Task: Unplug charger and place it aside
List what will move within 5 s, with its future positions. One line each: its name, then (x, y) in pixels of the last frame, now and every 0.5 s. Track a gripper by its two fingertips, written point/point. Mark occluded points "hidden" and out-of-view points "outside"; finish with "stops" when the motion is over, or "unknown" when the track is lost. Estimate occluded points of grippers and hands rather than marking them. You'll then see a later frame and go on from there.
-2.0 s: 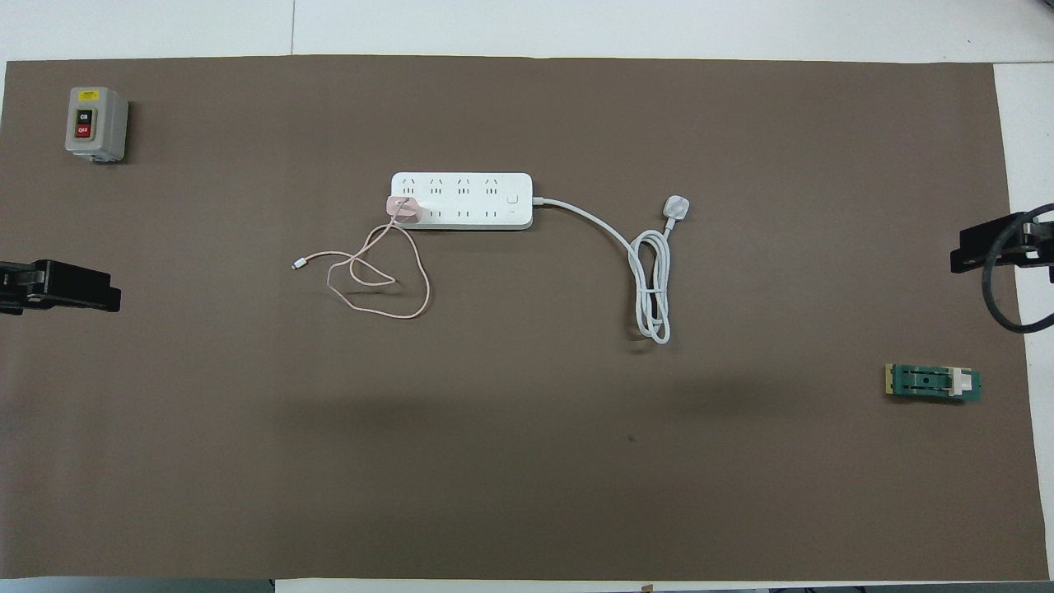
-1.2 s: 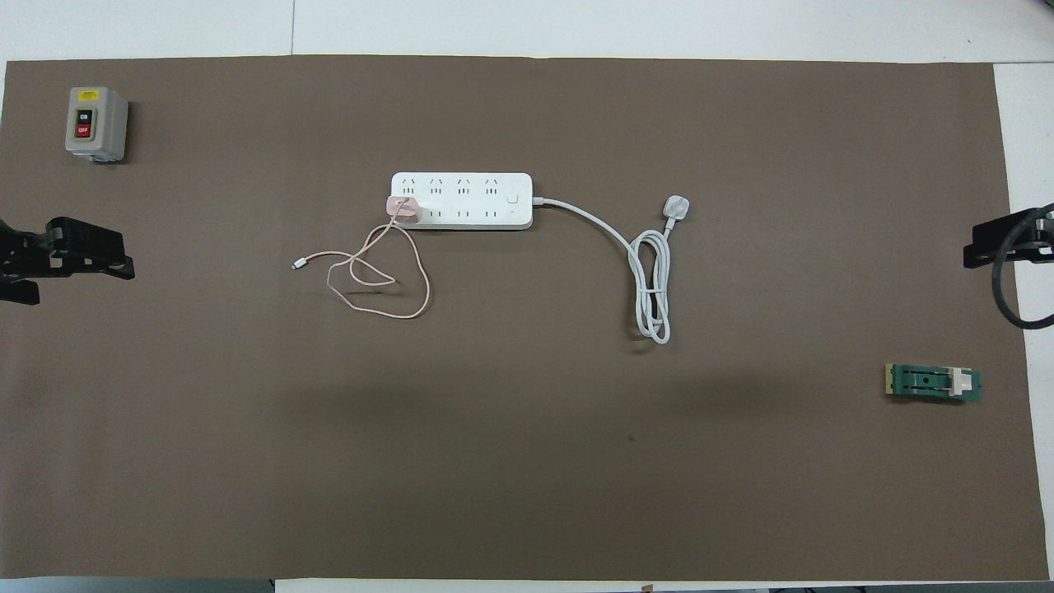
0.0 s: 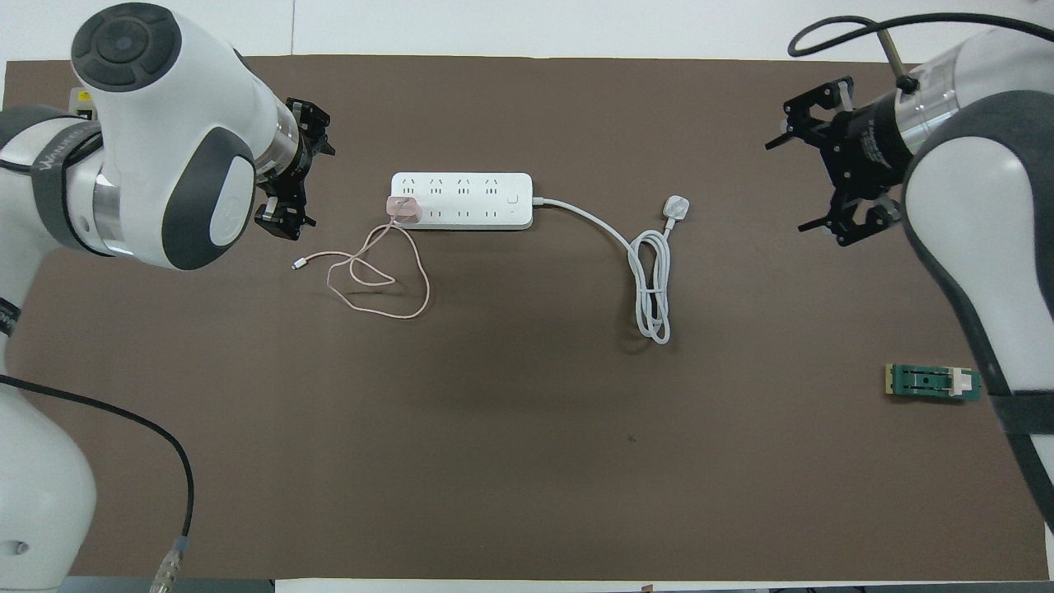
robot's left gripper: (323, 152)/(306, 218) (362, 158)/(350, 218) (385, 164)/(378, 223) (394, 171)/(389, 229) (402, 181)/(398, 237) (401, 196)/(399, 226) stops
robot's right gripper: (804, 222)/(773, 147) (652, 197)/(654, 126) (595, 222)/(591, 158) (569, 229)/(561, 168) (553, 241)/(548, 184) (541, 232)/(536, 176) (524, 234)/(517, 177) (511, 257)/(501, 202) (522, 245)/(508, 190) (527, 231)/(517, 175) (520, 234)/(512, 178)

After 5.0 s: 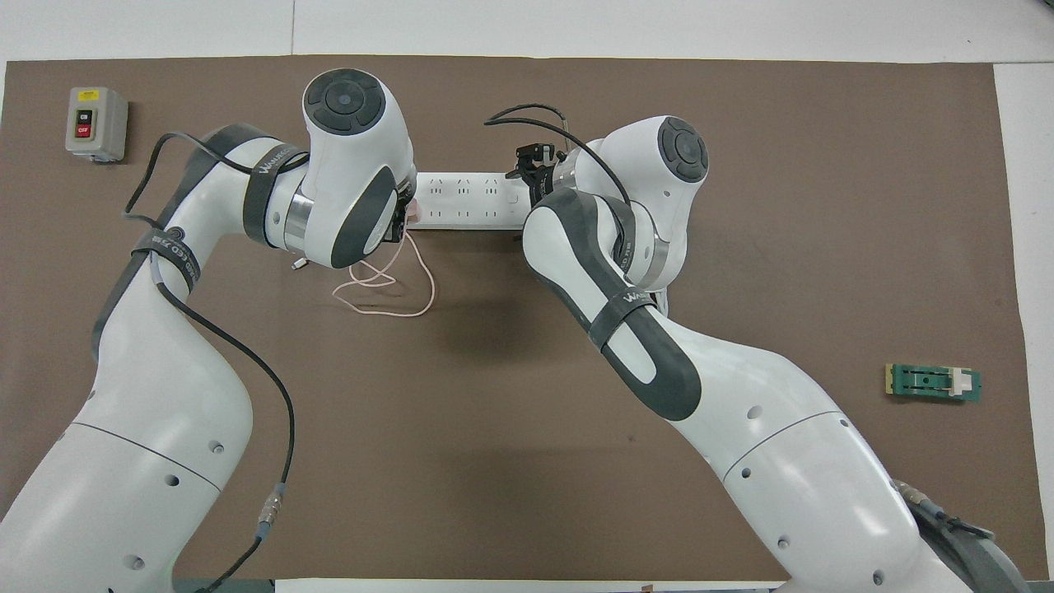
pink charger with cable: (402, 208) (402, 208) (402, 208) (402, 208) (397, 203) (393, 200) (374, 206) (320, 251) (291, 298) (274, 340) (253, 376)
robot's left gripper: (399, 201)/(398, 219) (399, 201)/(399, 219) (399, 201)/(398, 219) (399, 200)/(398, 219) (394, 196)/(392, 215) (385, 187)/(379, 206) (375, 197)/(360, 211) (342, 240)/(320, 246) (265, 315)/(243, 316) (283, 347)/(263, 348) (269, 364)/(250, 365)
robot's right gripper: (520, 234)/(512, 178) (525, 230)/(519, 175) (528, 224)/(522, 173) (527, 225)/(522, 174) (527, 225)/(522, 174) (527, 225)/(522, 174) (523, 223)/(517, 168) (536, 210)/(525, 151) (650, 212)/(611, 159) (803, 234)/(731, 207) (922, 254)/(836, 244)

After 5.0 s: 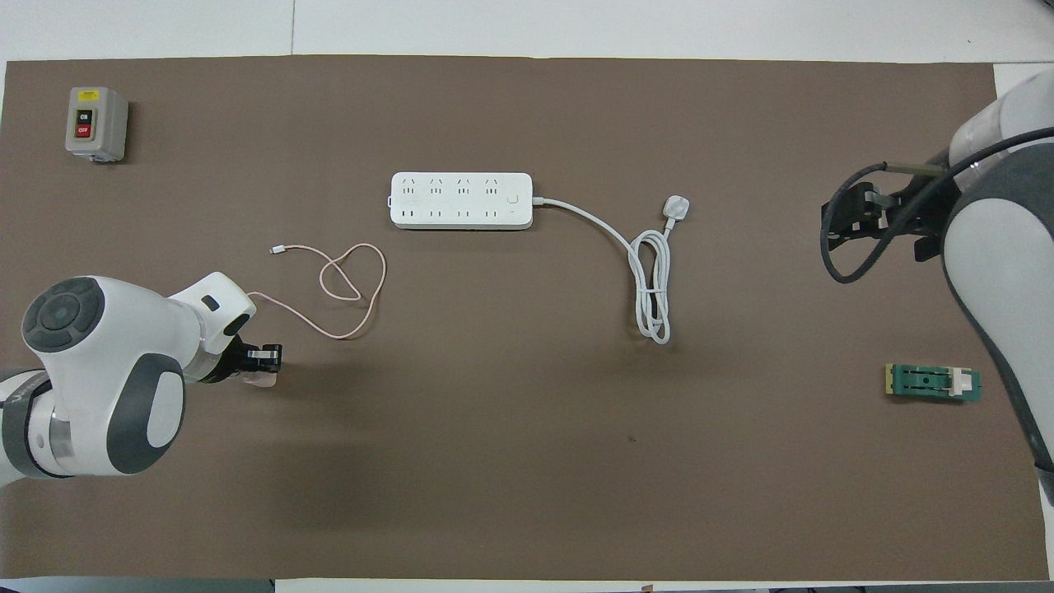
pink charger with cable: (257, 376) (211, 380) (183, 367) (170, 364) stops
robot's left gripper: (272, 363)/(253, 364) (232, 368)/(210, 369) (205, 353)/(142, 358) (204, 346)/(141, 351) (172, 310)/(97, 320) (76, 291)/outside (112, 276)/(27, 291) (116, 262)/(30, 271) (123, 273)/(37, 276) stops
robot's right gripper: (913, 250)/(828, 241) (987, 286)/(897, 282) (984, 278)/(895, 275) (987, 278)/(899, 274) (1015, 281)/(927, 272) stops

